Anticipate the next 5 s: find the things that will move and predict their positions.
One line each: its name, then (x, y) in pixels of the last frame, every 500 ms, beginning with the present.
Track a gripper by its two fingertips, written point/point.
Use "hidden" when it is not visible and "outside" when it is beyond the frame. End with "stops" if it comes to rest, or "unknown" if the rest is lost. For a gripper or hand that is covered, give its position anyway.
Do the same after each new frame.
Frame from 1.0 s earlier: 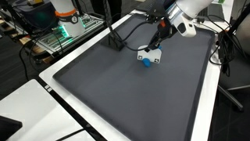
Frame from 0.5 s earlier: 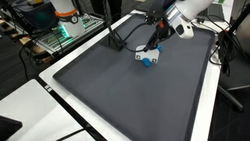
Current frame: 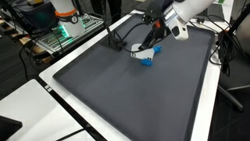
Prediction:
white dough scraper: (143, 52) (139, 51) (136, 47) (135, 38) (132, 29) (127, 28) (125, 31) (122, 34) (122, 38) (121, 40) (121, 41)
gripper: (139, 50)/(139, 49) (136, 48)/(136, 48) (133, 44)/(133, 43) (131, 33)/(131, 33) (128, 23)/(129, 23) (125, 20)/(126, 20) (125, 23)/(125, 23) (123, 28)/(123, 28) (123, 31)/(123, 31) (122, 34)/(123, 34) (122, 35)/(123, 36)

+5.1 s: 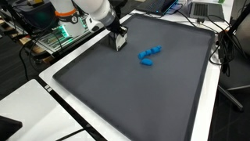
gripper: (122, 35)/(123, 36) (122, 35)/(122, 35) (122, 35)/(123, 36) (122, 35)/(123, 36) (121, 35)/(122, 35) (117, 36)/(121, 37) (112, 35)/(123, 37) (111, 34)/(124, 36) (108, 30)/(121, 32) (104, 22)/(121, 20) (114, 5)/outside

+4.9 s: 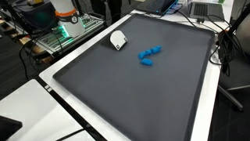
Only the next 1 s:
gripper: (111, 9)/(128, 4) outside (141, 1)/outside

